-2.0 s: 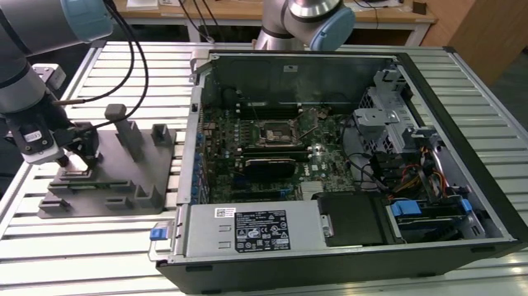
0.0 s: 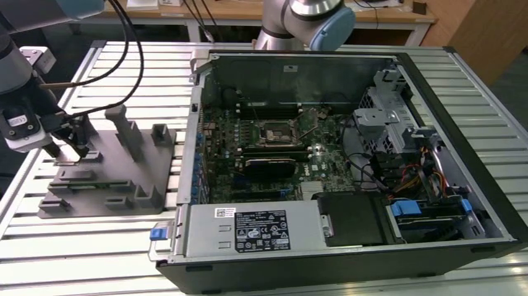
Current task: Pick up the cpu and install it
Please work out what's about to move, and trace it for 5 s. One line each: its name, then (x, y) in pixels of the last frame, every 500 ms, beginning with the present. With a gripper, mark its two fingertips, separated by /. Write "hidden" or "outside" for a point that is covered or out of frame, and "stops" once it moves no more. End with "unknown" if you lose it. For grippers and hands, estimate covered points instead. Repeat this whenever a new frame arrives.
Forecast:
square silver CPU: (68, 155) (67, 154) (66, 152) (64, 150) (62, 148) (59, 146) (57, 143) (55, 140) (54, 138) (52, 135) (50, 133)
gripper: (88, 159)/(65, 159) (87, 157)/(63, 157) (87, 156)/(63, 156) (85, 154)/(61, 154) (83, 152)/(59, 152) (82, 150)/(58, 150) (81, 148)/(56, 148) (79, 146)/(54, 146) (77, 143)/(51, 143) (75, 141)/(49, 141) (73, 139)/(47, 139)

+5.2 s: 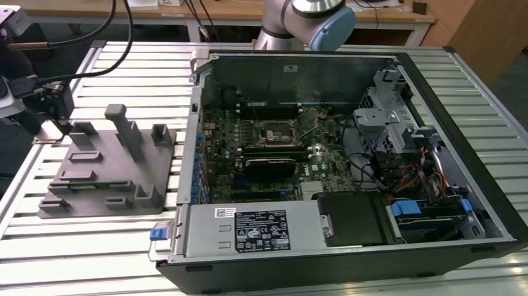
square silver CPU: (49, 132) (46, 130) (44, 128) (42, 126) (40, 124) (38, 121) (35, 117) (32, 114) (29, 110) (24, 105) (19, 100)
gripper: (73, 138)/(47, 138) (71, 136)/(45, 136) (70, 134)/(43, 134) (68, 132)/(41, 132) (67, 130)/(40, 130) (65, 128)/(38, 128) (63, 125)/(35, 125) (60, 121)/(32, 121) (57, 118)/(29, 118) (55, 116)/(26, 115) (51, 110)/(22, 110)

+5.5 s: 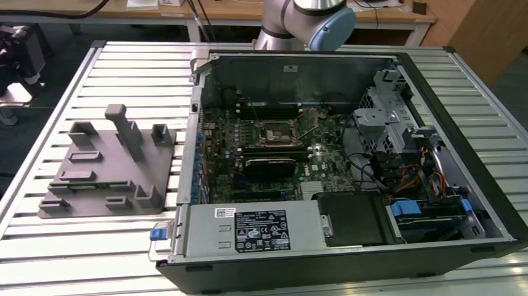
square silver CPU: (15, 95) (9, 86) (4, 79) (0, 73) (9, 73) (17, 73) (25, 73) (33, 73) (39, 73) (45, 73) (51, 73)
gripper: (46, 104)/(15, 103) (40, 96)/(9, 96) (33, 87)/(1, 87) (31, 84)/outside (41, 84)/(9, 83) (49, 83)/(17, 83) (57, 83)/(25, 83) (64, 83)/(31, 83) (69, 83)/(37, 83) (75, 83)/(43, 83) (81, 83)/(49, 83)

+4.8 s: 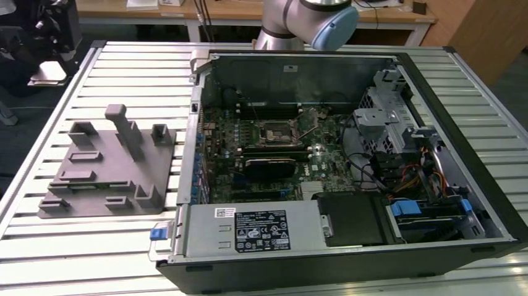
square silver CPU: (49, 73) (54, 73) (58, 73) (61, 73) (64, 73) (67, 73) (70, 73) (76, 73) (88, 73) (100, 73) (112, 73)
gripper: (78, 83)/(46, 83) (83, 83)/(51, 83) (87, 83)/(55, 83) (89, 83)/(57, 83) (91, 83)/(59, 83) (93, 83)/(61, 83) (96, 83)/(64, 83) (102, 83)/(70, 83) (111, 83)/(80, 83) (122, 83)/(91, 83) (137, 84)/(107, 83)

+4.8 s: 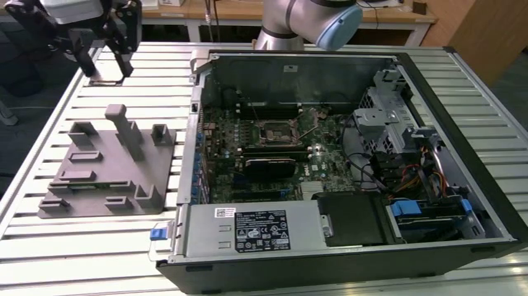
square silver CPU: (106, 72) (121, 73) (135, 74) (150, 74) (164, 75) (172, 75) (179, 75) (185, 75) (192, 75) (201, 75) (210, 75)
gripper: (131, 83)/(101, 83) (145, 84)/(115, 83) (160, 84)/(129, 84) (174, 84)/(144, 84) (185, 84)/(155, 84) (193, 84)/(163, 84) (199, 84)/(169, 84) (204, 84)/(175, 84) (211, 84)/(182, 84) (219, 84)/(190, 84) (227, 84)/(198, 84)

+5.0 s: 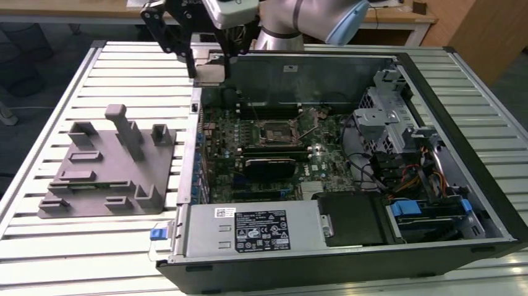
square silver CPU: (210, 75) (221, 75) (234, 75) (246, 74) (259, 73) (271, 73) (278, 73) (282, 73) stops
gripper: (227, 84)/(198, 84) (238, 84)/(210, 84) (251, 84)/(223, 83) (263, 82)/(235, 82) (273, 81)/(246, 81) (285, 81)/(258, 81) (292, 81)/(265, 81) (295, 81)/(268, 81) (295, 82)/(268, 81) stops

